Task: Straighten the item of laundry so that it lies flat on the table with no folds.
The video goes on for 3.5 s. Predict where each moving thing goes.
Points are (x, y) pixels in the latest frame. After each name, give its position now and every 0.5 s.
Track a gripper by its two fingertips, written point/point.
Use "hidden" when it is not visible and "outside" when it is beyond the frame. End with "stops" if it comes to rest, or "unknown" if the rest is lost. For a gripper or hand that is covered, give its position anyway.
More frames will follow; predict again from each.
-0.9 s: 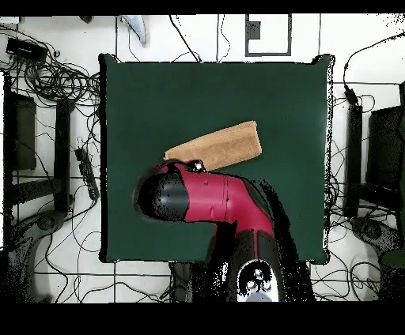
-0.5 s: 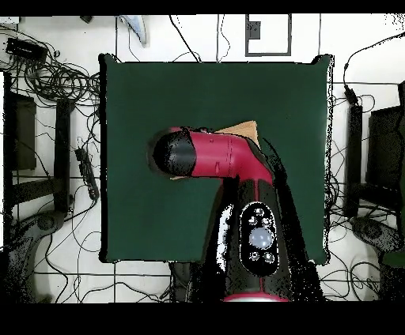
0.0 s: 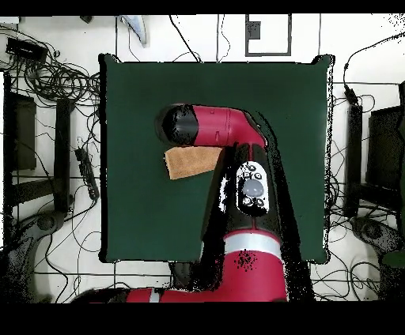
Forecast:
gripper: (189, 115)/(202, 113) (188, 121)/(200, 120) (180, 136)/(192, 135) (176, 146)/(189, 145) (174, 148)/(186, 147) (166, 145)/(178, 146) (160, 152)/(172, 154) (160, 150)/(172, 151)

